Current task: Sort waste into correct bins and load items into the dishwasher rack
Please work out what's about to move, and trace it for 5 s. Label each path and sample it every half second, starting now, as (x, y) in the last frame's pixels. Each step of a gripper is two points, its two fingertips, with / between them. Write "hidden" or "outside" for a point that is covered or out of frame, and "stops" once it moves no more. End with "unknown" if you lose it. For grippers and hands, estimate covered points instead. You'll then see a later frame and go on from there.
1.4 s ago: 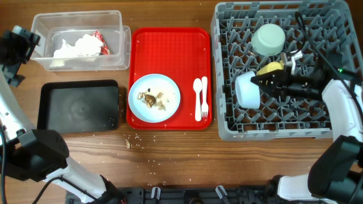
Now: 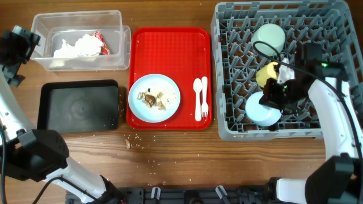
white plastic spoon: (197, 99) (197, 99) (197, 99) (197, 99) (197, 99) (198, 96) (206, 80) (235, 68) hidden hidden hidden
robot's right gripper: (262, 101)/(262, 101) (256, 91)/(256, 91) (191, 67)/(206, 63) (190, 85)/(201, 84) (195, 98)/(203, 98) (198, 100)/(200, 100) (214, 69)/(216, 69) (234, 72)/(236, 72) (229, 79)/(237, 80) (194, 82)/(206, 80) (185, 82)/(202, 80)

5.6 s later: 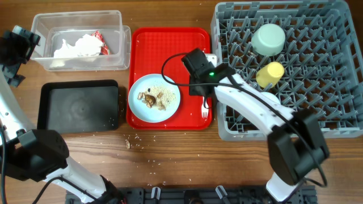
white plastic fork: (205, 97) (204, 97) (198, 97) (198, 95) (200, 93) (206, 84) (211, 75) (216, 70) (214, 78) (214, 83) (213, 86)
yellow cup: (270, 74) (270, 74) (270, 74) hidden hidden hidden hidden hidden (270, 74) (274, 75) (278, 76)
robot's right gripper: (196, 86)/(210, 87) (198, 94)/(210, 94) (193, 98)/(204, 98) (202, 97)/(204, 98) (232, 64)/(237, 65) (195, 93)/(201, 94) (199, 100)/(202, 100) (228, 61)/(232, 61) (204, 78)/(212, 77) (203, 93)/(213, 94) (209, 89)/(221, 91)

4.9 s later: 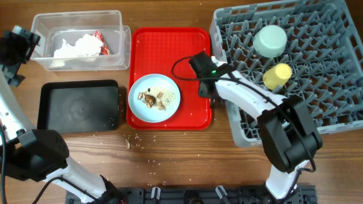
grey dishwasher rack: (293, 70) (296, 70) (298, 69) stops
pale green cup: (270, 41) (274, 40) (279, 38) (280, 39) stops
yellow cup: (277, 76) (281, 75) (285, 72) (287, 73) (288, 75) (288, 75) (288, 75) (288, 75) (288, 75) (288, 75) hidden
robot's right gripper: (210, 90)/(222, 92) (208, 90)/(220, 91) (209, 88)/(213, 88) (213, 90)/(213, 90) (219, 79)/(219, 79) (220, 79)/(220, 79) (222, 72)/(222, 72) (216, 77)/(223, 78) (213, 92)/(220, 93) (221, 80)/(221, 80) (211, 72)/(227, 73)

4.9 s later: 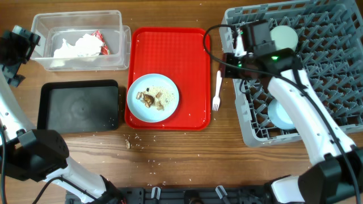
light blue bowl: (285, 112) (285, 112) (285, 112) (285, 112) (285, 112) (285, 112) (285, 112) (281, 112) (271, 113) stops
white plastic spoon: hidden hidden hidden hidden (243, 83) (243, 83) hidden hidden hidden (233, 80) (233, 80)
white plastic fork: (217, 91) (217, 91) (218, 94) (221, 85) (245, 53) (240, 41) (237, 40) (236, 39) (234, 38) stops
robot's left gripper: (24, 76)/(39, 46) (24, 76)/(39, 46) (24, 76)/(39, 46) (24, 76)/(39, 46) (24, 76)/(39, 46) (24, 76)/(39, 46) (24, 76)/(39, 46) (24, 76)/(39, 46) (24, 76)/(39, 46) (24, 76)/(39, 46) (17, 63)/(31, 33)
robot's right gripper: (220, 67)/(233, 68) (209, 86)/(225, 88) (214, 96)/(223, 98) (218, 96)/(220, 97) (251, 48)/(253, 48) (241, 52)/(249, 52) (229, 83)/(245, 83) (233, 83)/(237, 84) (223, 74)/(233, 78) (269, 66)/(302, 80) (357, 74)/outside

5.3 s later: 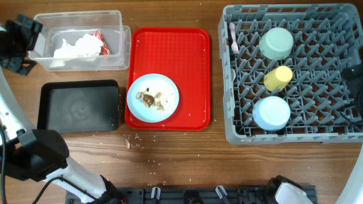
light blue plate: (153, 98) (153, 98) (153, 98) (153, 98) (153, 98) (151, 102) (151, 105) (147, 105) (144, 105) (147, 104) (131, 95)
rice and food scraps: (152, 99) (152, 99) (152, 99) (152, 99) (152, 99) (150, 103) hidden hidden (137, 112) (138, 110) (133, 108)
robot's left gripper: (37, 60)/(48, 30) (130, 74)/(162, 66) (148, 100)/(176, 93) (177, 105)/(192, 103) (171, 107)/(184, 105) (174, 108)/(177, 108) (175, 103)/(175, 103) (162, 97)/(162, 97) (164, 96)/(164, 96) (172, 100)/(172, 100) (162, 88)/(162, 88)

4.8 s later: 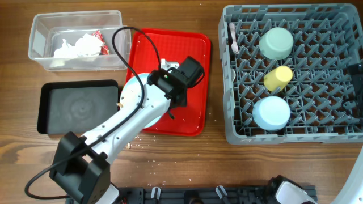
light blue plate: (144, 101) (116, 88) (83, 84) (65, 78) (106, 84) (133, 89) (150, 93) (162, 96) (193, 75) (232, 48) (255, 32)
rice and food scraps: (133, 108) hidden (81, 104) (77, 109) stops
robot's left gripper: (167, 97)/(167, 97) (141, 79)/(141, 79) (87, 63)/(87, 63) (53, 63)/(53, 63) (59, 72)/(59, 72) (183, 81)/(183, 81) (155, 74)/(177, 69) (42, 96)/(63, 67) stops
robot's right gripper: (361, 71)/outside (361, 71)/outside (361, 71)/outside (361, 71)/outside (361, 71)/outside (361, 71)/outside (362, 68)/outside (191, 72)/(218, 74) (184, 89)/(194, 87) (193, 82)/(193, 82) (298, 45)/(298, 45)

